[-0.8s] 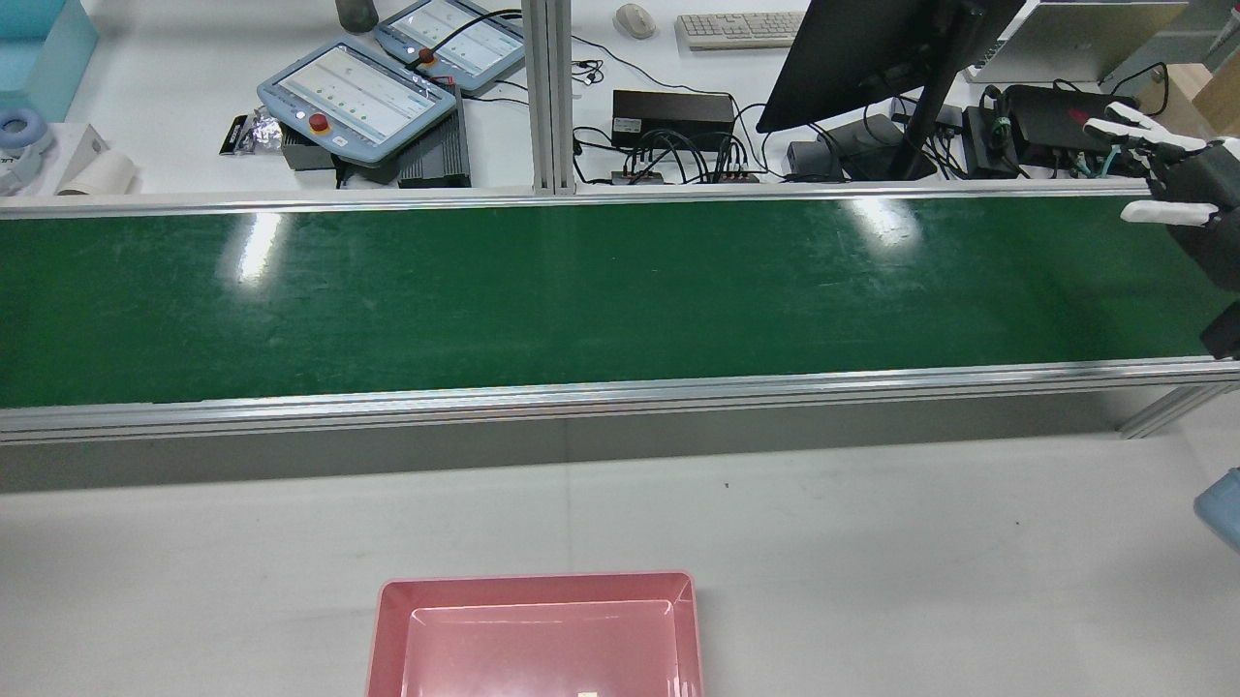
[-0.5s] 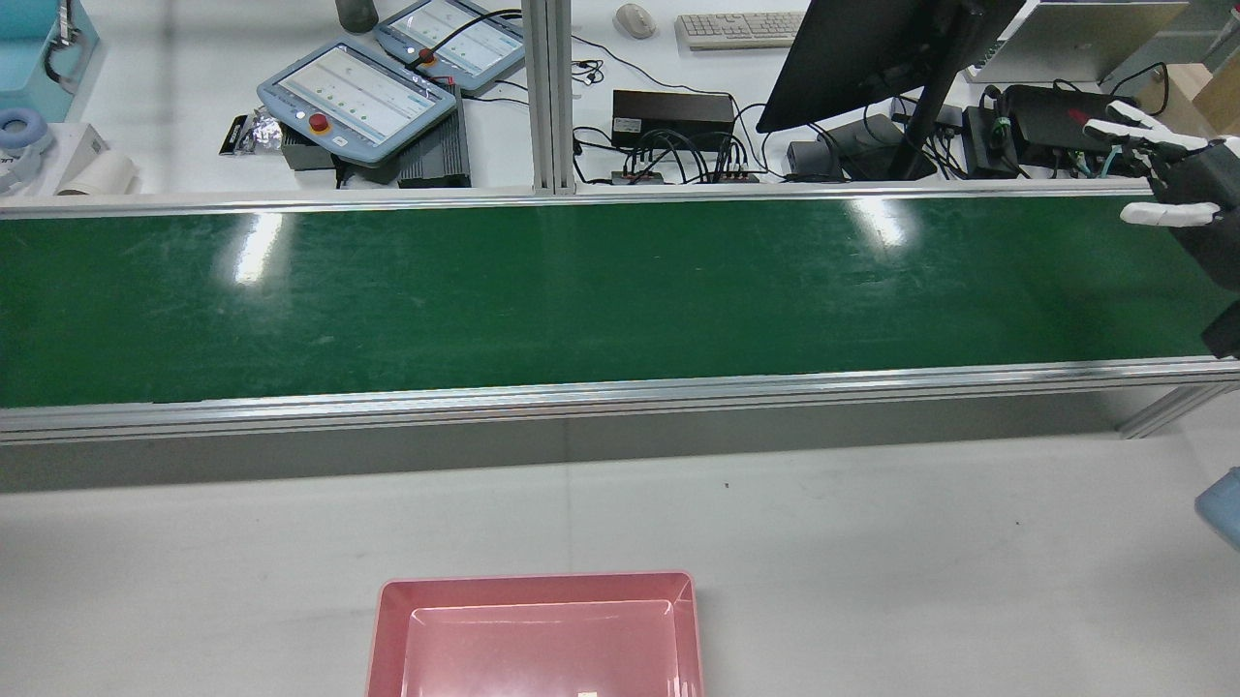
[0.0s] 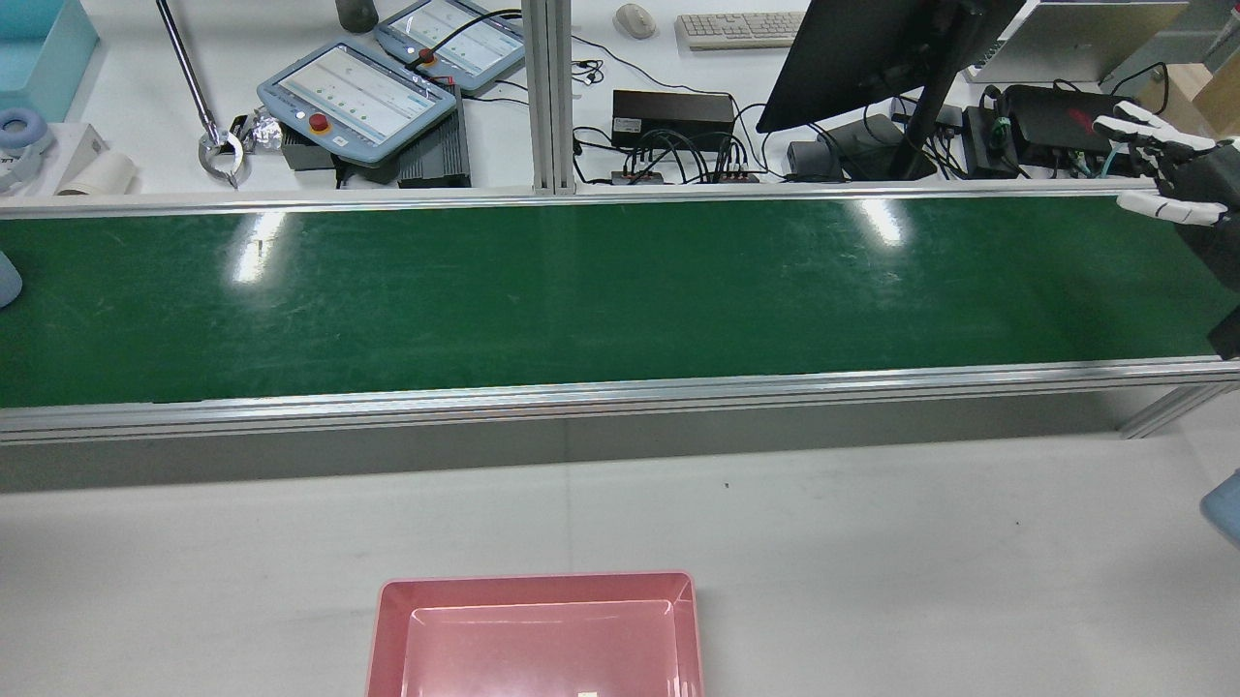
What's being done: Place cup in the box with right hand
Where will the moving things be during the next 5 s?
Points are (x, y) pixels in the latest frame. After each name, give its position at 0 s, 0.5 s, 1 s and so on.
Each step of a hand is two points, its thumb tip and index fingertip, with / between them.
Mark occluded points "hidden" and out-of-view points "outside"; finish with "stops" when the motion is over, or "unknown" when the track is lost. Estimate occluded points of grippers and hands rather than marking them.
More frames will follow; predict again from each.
light blue plastic cup: (2, 273) (66, 250) (181, 246) (291, 243) (397, 240) (510, 236) (621, 233) (723, 231) (820, 230) (918, 228) (1006, 225)
metal claw reacher tool: (198, 93) (200, 101) (198, 99) (188, 100) (177, 100) (168, 100) (184, 95) (189, 93) (169, 98) stops
right robot hand: (1118, 199)/(1097, 120) (1122, 207)/(1097, 124) (1127, 214)/(1095, 125) (1133, 220)/(1097, 131) (1120, 219)/(1097, 135) (1112, 225)/(1090, 127) (1116, 230)/(1083, 126) (1112, 229)/(1079, 133) (1088, 235)/(1056, 141) (1055, 251)/(1018, 157) (1048, 258)/(1007, 171)

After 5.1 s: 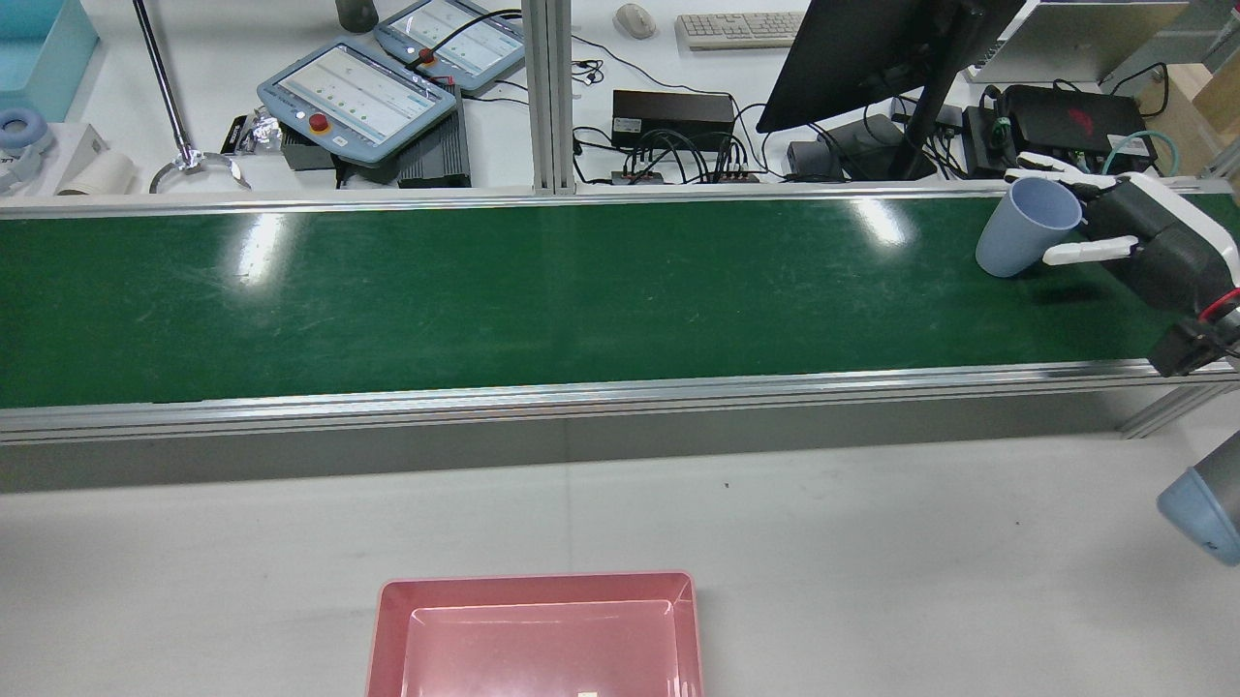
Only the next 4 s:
light blue plastic cup: (1027, 225) (1071, 217) (998, 201) (913, 235) (789, 419) (666, 602) hidden (655, 687) (655, 687)
right robot hand: (1044, 257)/(1006, 174) (1046, 242)/(1031, 184) (965, 231)/(932, 170) (885, 266)/(826, 194) (804, 438)/(695, 334) (724, 611)/(564, 474) (610, 693)/(511, 527) (866, 300)/(781, 269) (1052, 201)/(1002, 209)

